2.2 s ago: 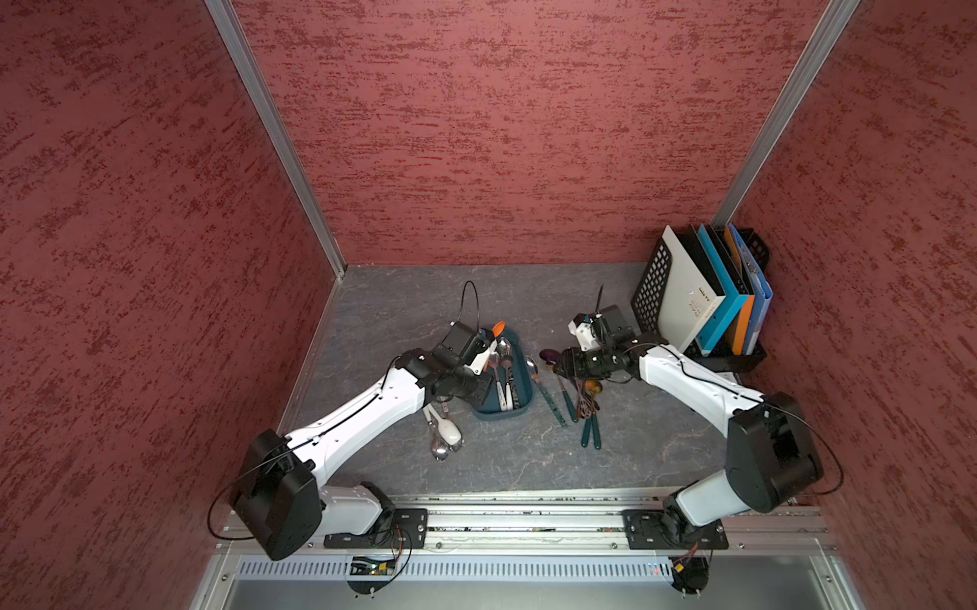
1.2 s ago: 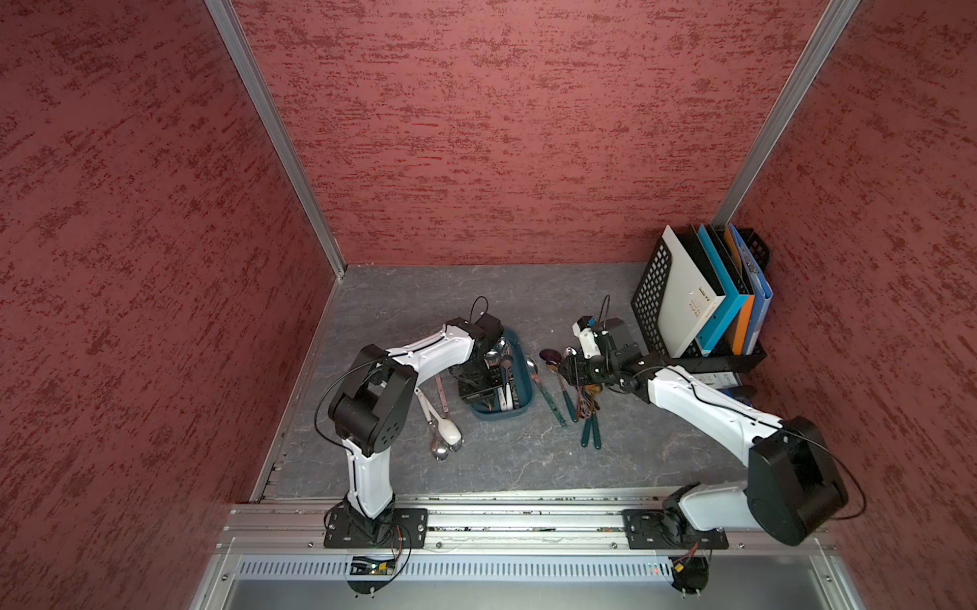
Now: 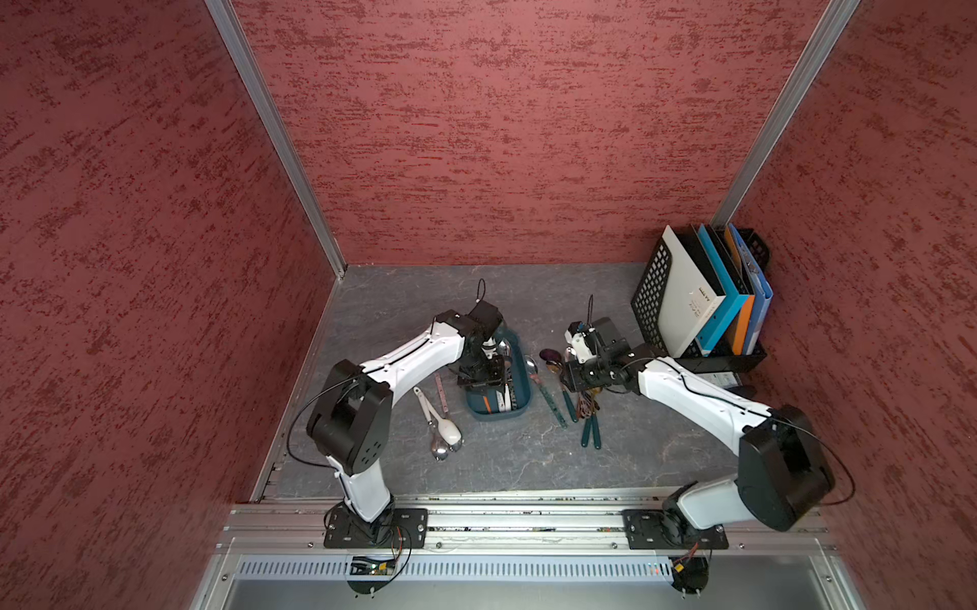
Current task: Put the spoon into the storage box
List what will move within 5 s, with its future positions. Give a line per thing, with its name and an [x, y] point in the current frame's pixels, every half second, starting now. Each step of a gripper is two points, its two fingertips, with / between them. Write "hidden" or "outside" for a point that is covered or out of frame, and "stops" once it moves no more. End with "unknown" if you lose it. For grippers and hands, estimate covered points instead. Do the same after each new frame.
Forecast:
silver spoon with teal handle: [547, 392] [547, 392] [547, 392] [547, 392] [546, 390] [544, 385] [539, 366] [524, 349] [510, 358] [498, 366] [493, 371]
robot's left gripper: [487, 393]/[503, 391] [431, 373]/[454, 367] [417, 390]/[442, 382] [415, 391]/[440, 382] [415, 392]/[441, 384] [417, 393]/[442, 385] [421, 395]/[446, 387] [424, 397]/[448, 389] stops
robot's right gripper: [560, 380]/[576, 376] [549, 400]/[562, 394] [546, 406]/[558, 400] [548, 405]/[556, 401] [551, 403]/[555, 402] [547, 394]/[550, 393] [543, 375]/[546, 374] [522, 362]/[526, 361] [512, 379]/[516, 379] [509, 383]/[513, 382] [507, 389]/[511, 388]

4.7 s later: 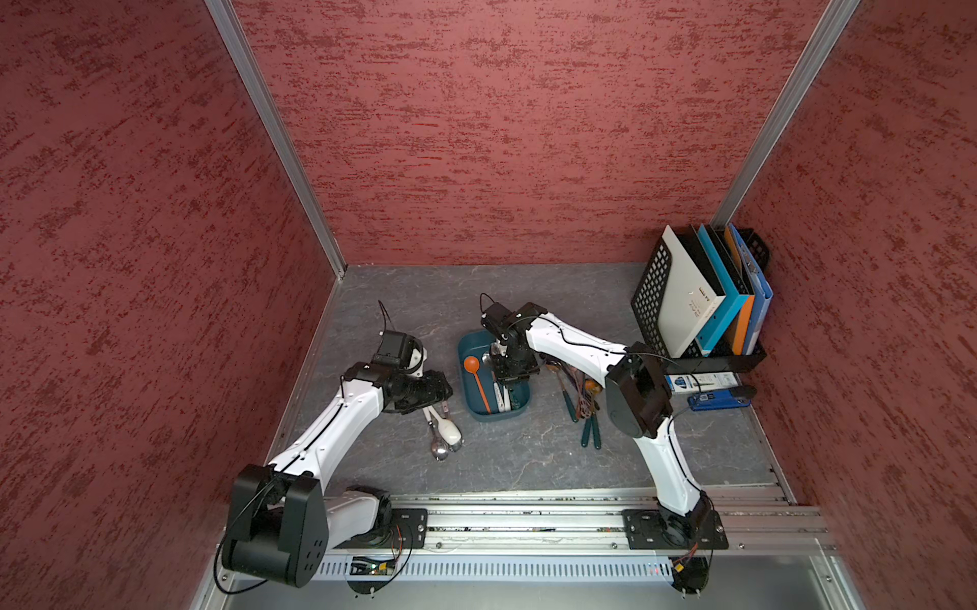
gold spoon with teal handle: [565, 393] [565, 393] [565, 393] [565, 393] [565, 393] [565, 393] [565, 393] [563, 394] [559, 395] [548, 390] [520, 375]
robot's left gripper: [427, 401]/[451, 393] [429, 403]/[453, 395] [432, 402]/[457, 395] [441, 387]/[467, 383] [453, 389]/[478, 387] [453, 389]/[479, 387] [452, 389]/[478, 387] [449, 394]/[476, 392] [448, 396]/[474, 394] [440, 384]/[465, 378] [431, 391]/[454, 382]
robot's right gripper: [508, 385]/[512, 384] [506, 390]/[512, 389] [505, 393]/[513, 392] [525, 367]/[535, 365] [562, 390]/[570, 388] [561, 395]/[570, 392] [562, 401]/[570, 398] [564, 401]/[568, 400] [558, 407]/[562, 406] [552, 392]/[555, 392] [519, 366]/[523, 366]

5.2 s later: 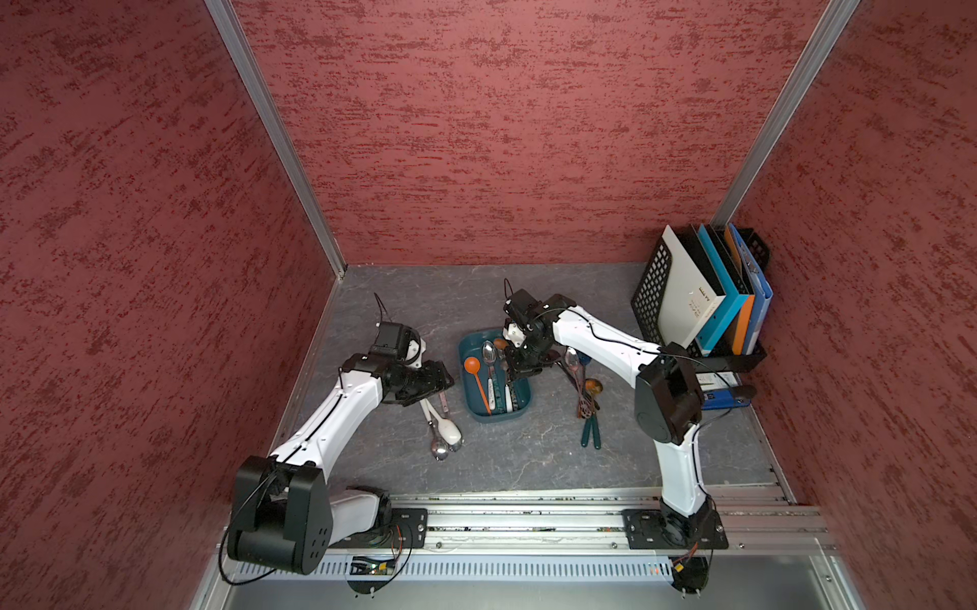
robot's left gripper: [429, 392]/[453, 383] [429, 394]/[453, 384] [430, 396]/[453, 386] [430, 396]/[453, 386] [437, 391]/[461, 384] [444, 395]/[469, 388] [457, 389]/[476, 386] stops
robot's right gripper: [513, 378]/[517, 378] [511, 384]/[515, 383] [512, 387]/[516, 386] [511, 389]/[517, 388] [509, 376]/[522, 373] [541, 368]/[554, 366] [565, 369]/[576, 367] [569, 375]/[577, 374] [573, 375]/[581, 374] stops

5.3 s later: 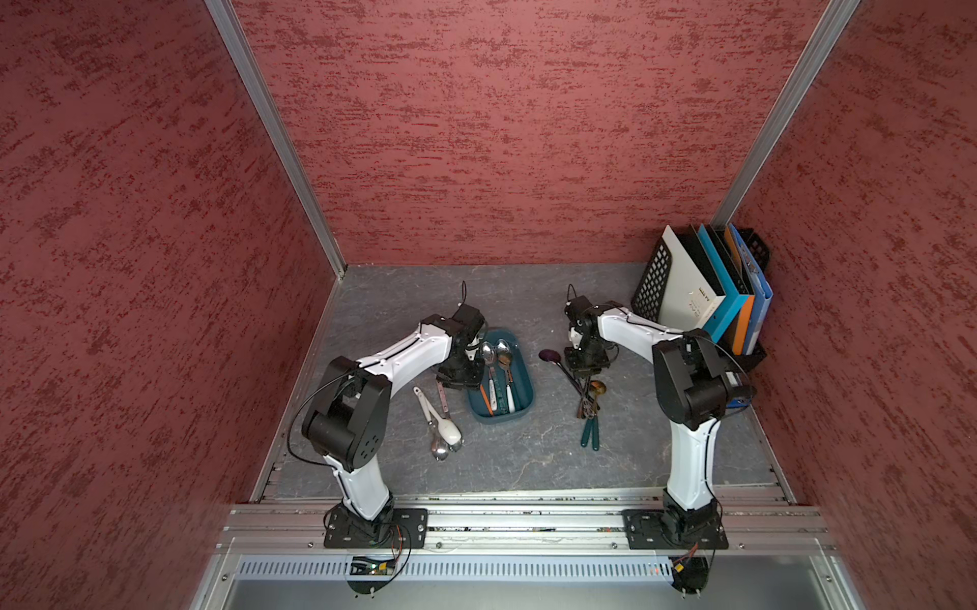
plain silver spoon: [583, 383] [585, 383] [585, 383] [585, 362] [546, 349] [516, 369] [511, 374] [506, 375] stops
robot's left gripper: [463, 387]/[478, 389] [460, 387]/[478, 388] [449, 368]/[468, 367] [423, 384]/[443, 378] [416, 396]/[434, 386] [411, 400]/[429, 389] [412, 400]/[430, 389] [415, 401]/[434, 390] [419, 391]/[439, 383] [440, 376]/[462, 374] [463, 380]/[484, 381]
robot's right gripper: [577, 377]/[584, 376] [579, 378]/[582, 378] [580, 377]/[581, 377] [579, 364]/[580, 364] [548, 342]/[549, 342] [512, 367]/[514, 367] [507, 369]/[509, 369] [506, 372]/[508, 371] [505, 371]/[513, 370] [536, 357]/[544, 357] [585, 376]/[591, 376]

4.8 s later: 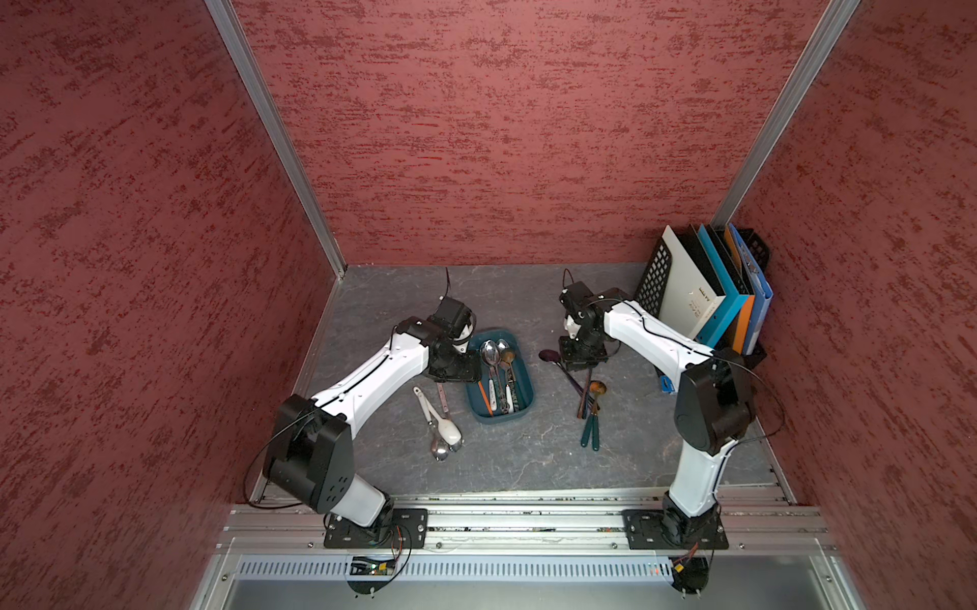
dark blue spoon: [588, 383] [588, 383] [588, 383] [588, 383] [588, 383] [588, 384] [588, 386] [589, 386] [588, 381] [567, 360] [543, 352]
robot's left gripper: [458, 377]/[480, 377] [462, 380]/[485, 380] [462, 380]/[484, 380] [462, 380]/[484, 380] [461, 383]/[483, 383] [461, 384]/[483, 384] [461, 384]/[484, 384] [460, 385]/[482, 385] [456, 387]/[478, 386] [436, 388]/[457, 381] [427, 396]/[445, 384]
robot's right gripper: [568, 368]/[575, 368] [590, 374]/[595, 375] [590, 375]/[595, 376] [590, 377]/[594, 377] [590, 377]/[594, 377] [588, 378]/[593, 379] [586, 383]/[590, 383] [588, 383]/[590, 383] [587, 379]/[588, 379] [580, 361]/[581, 361] [524, 354]/[525, 354]

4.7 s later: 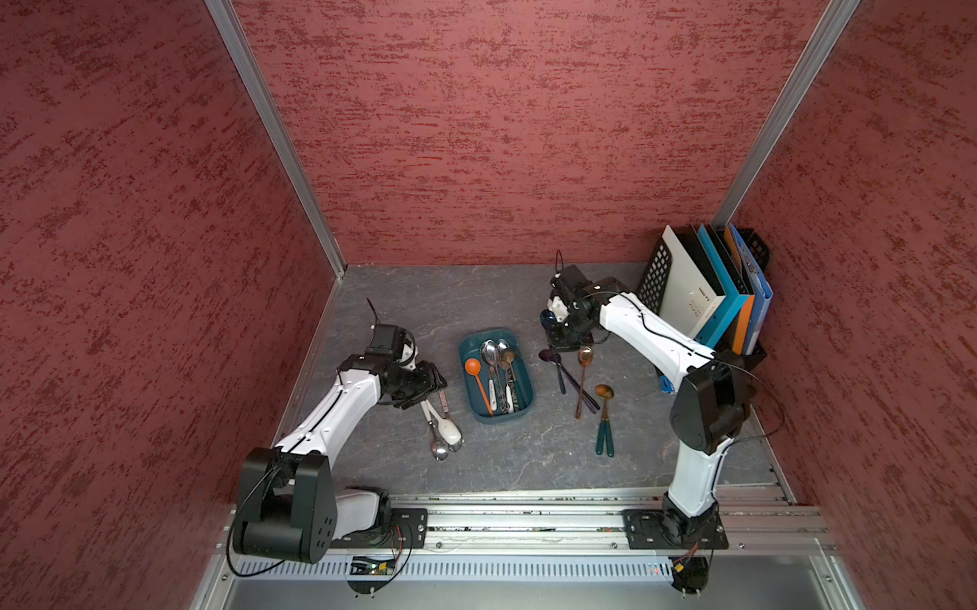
dark blue spoon: [554, 348] [533, 356] [512, 365] [498, 372] stops
robot's left gripper: [427, 396]/[446, 384] [428, 396]/[446, 384] [427, 397]/[446, 385] [427, 398]/[445, 387] [430, 396]/[450, 387] [451, 387]/[474, 385] [453, 391]/[476, 391] [451, 392]/[474, 392] [451, 392]/[474, 392] [449, 392]/[472, 392] [435, 390]/[458, 385]
robot's right gripper: [553, 351]/[554, 351] [512, 363]/[513, 363] [509, 372]/[510, 372] [508, 375]/[510, 375] [510, 370]/[518, 369] [560, 360]/[568, 359] [583, 367]/[592, 368] [580, 376]/[589, 377] stops

